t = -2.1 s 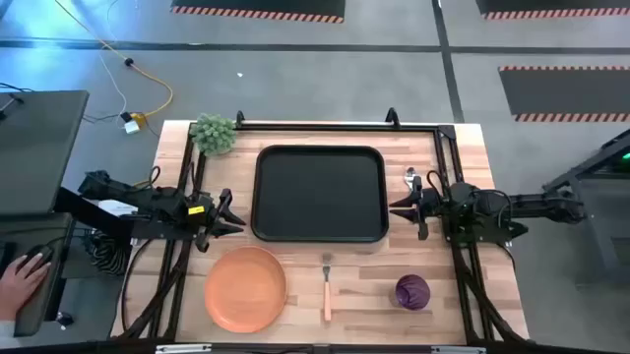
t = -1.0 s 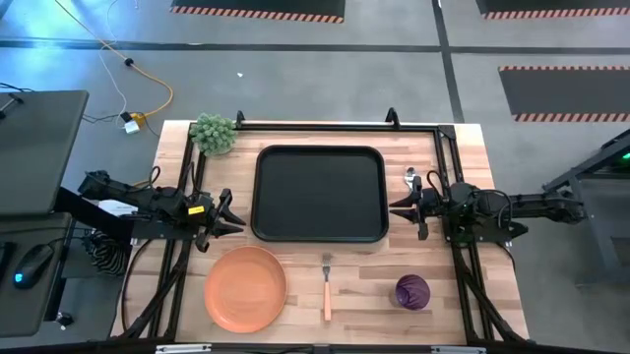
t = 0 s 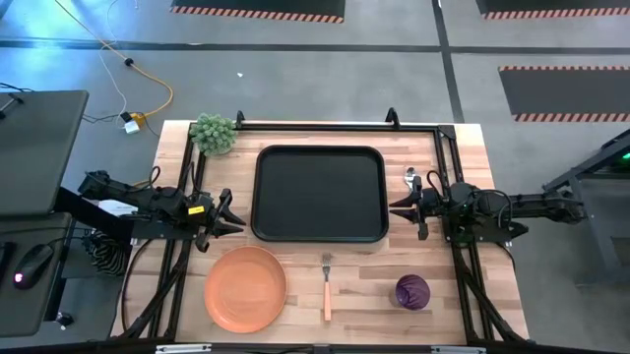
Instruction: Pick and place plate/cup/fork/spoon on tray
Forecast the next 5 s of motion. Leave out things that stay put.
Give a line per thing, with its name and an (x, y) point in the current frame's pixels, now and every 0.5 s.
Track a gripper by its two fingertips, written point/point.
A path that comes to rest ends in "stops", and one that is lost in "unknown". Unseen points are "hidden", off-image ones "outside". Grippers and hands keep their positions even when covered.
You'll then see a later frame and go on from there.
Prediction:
robot's left gripper: (246, 226)/(243, 231) (246, 226)/(243, 230) (246, 225)/(243, 230) (246, 224)/(244, 228) (247, 218)/(245, 223) (247, 218)/(245, 223) (247, 218)/(246, 223) (248, 217)/(246, 222) (248, 214)/(247, 219) (249, 210)/(248, 214) (249, 205)/(249, 210)
robot's right gripper: (389, 211)/(389, 207) (389, 211)/(389, 207) (389, 211)/(389, 207) (389, 211)/(389, 207) (392, 205)/(392, 200) (408, 199)/(405, 189) (396, 213)/(393, 207) (391, 235)/(393, 228) (396, 267)/(400, 261) (401, 292)/(406, 285) (396, 299)/(401, 292)

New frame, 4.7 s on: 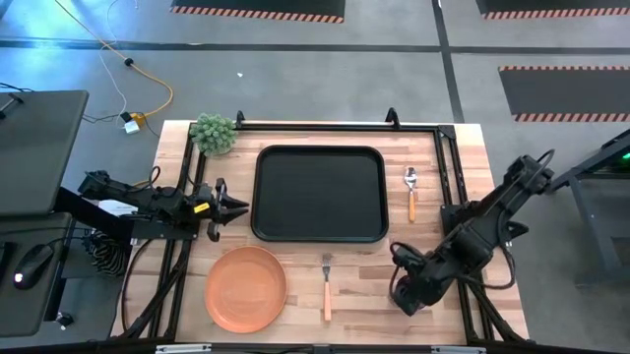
purple cup: (412, 292) hidden hidden hidden hidden hidden hidden hidden hidden (371, 170) (369, 167)
robot's right gripper: (399, 297)/(404, 291) (395, 300)/(400, 292) (391, 302)/(398, 294) (393, 299)/(396, 296) (397, 295)/(397, 295) (406, 282)/(406, 282) (400, 262)/(400, 262) (383, 226)/(383, 226) (374, 193)/(374, 193) (371, 177)/(371, 177) (370, 166)/(370, 166)

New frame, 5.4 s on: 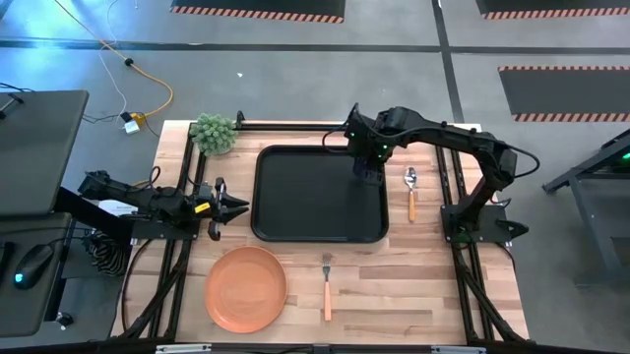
robot's left gripper: (249, 205)/(249, 209) (249, 204)/(249, 209) (249, 205)/(249, 209) (249, 205)/(249, 209) (249, 205)/(249, 209) (249, 205)/(249, 209) (249, 205)/(249, 210) (244, 196)/(244, 205) (242, 202)/(242, 210) (239, 214)/(240, 222) (239, 224)/(240, 232)
robot's right gripper: (368, 165)/(368, 165) (366, 171)/(366, 171) (365, 172)/(365, 172) (365, 172)/(365, 172) (365, 174)/(366, 171) (365, 175)/(366, 168) (356, 161)/(358, 154) (348, 160)/(350, 153) (344, 175)/(346, 167) stops

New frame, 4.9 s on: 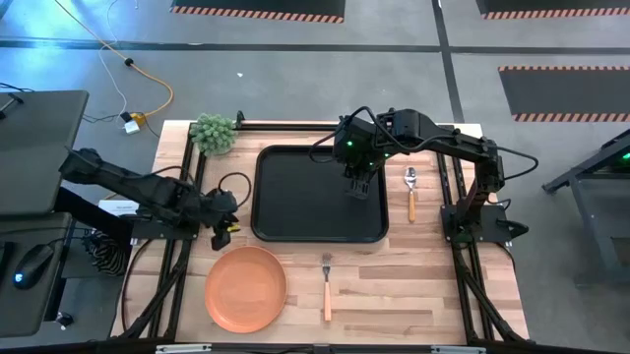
orange plate: (245, 289) (245, 289) (245, 289) (245, 289) (244, 289) (243, 289) (247, 291) (259, 286) (283, 255) (301, 219) (310, 200)
robot's left gripper: (239, 222)/(240, 230) (238, 232)/(239, 239) (237, 242)/(238, 250) (237, 246)/(238, 253) (237, 247)/(238, 253) (238, 250)/(238, 251) (240, 253)/(240, 253) (247, 248)/(247, 248) (262, 225)/(262, 225) (277, 188)/(277, 188) (288, 169)/(288, 169)
robot's right gripper: (344, 175)/(346, 167) (344, 175)/(346, 167) (344, 175)/(346, 167) (344, 175)/(346, 167) (344, 175)/(346, 166) (344, 174)/(346, 166) (344, 174)/(346, 166) (344, 174)/(346, 166) (344, 174)/(346, 166) (341, 172)/(342, 164) (342, 160)/(345, 152)

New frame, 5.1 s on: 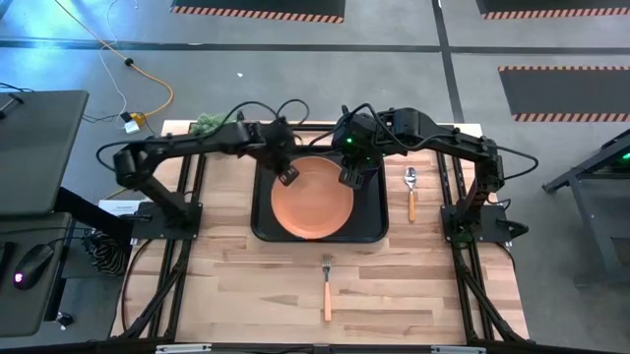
robot's left gripper: (289, 167)/(289, 167) (291, 164)/(291, 164) (293, 166)/(293, 166) (294, 164)/(294, 164) (294, 166)/(294, 166) (295, 167)/(295, 167) (294, 166)/(296, 168) (294, 162)/(296, 165) (290, 145)/(292, 149) (277, 123)/(279, 128) (258, 120)/(261, 125)
robot's right gripper: (343, 160)/(345, 152) (344, 160)/(347, 152) (345, 160)/(347, 152) (345, 160)/(347, 152) (345, 160)/(347, 152) (345, 161)/(348, 152) (345, 161)/(348, 152) (345, 161)/(348, 152) (358, 158)/(361, 150) (372, 155)/(376, 148) (386, 162)/(393, 159)

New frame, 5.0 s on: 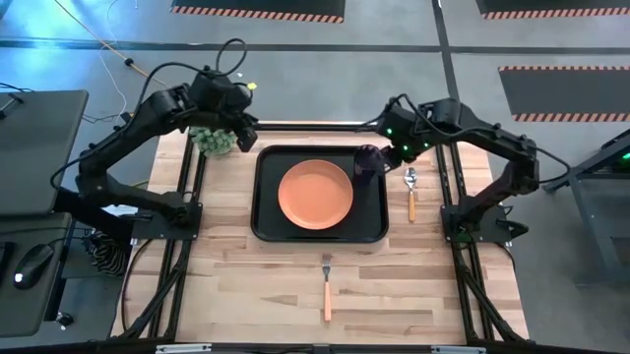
robot's right gripper: (386, 162)/(393, 159) (398, 188)/(406, 186) (409, 200)/(417, 200) (409, 206)/(417, 206) (410, 210)/(419, 210) (408, 211)/(418, 211) (409, 204)/(420, 204) (407, 205)/(418, 204) (405, 209)/(415, 208) (409, 210)/(411, 210) (411, 210)/(413, 210)

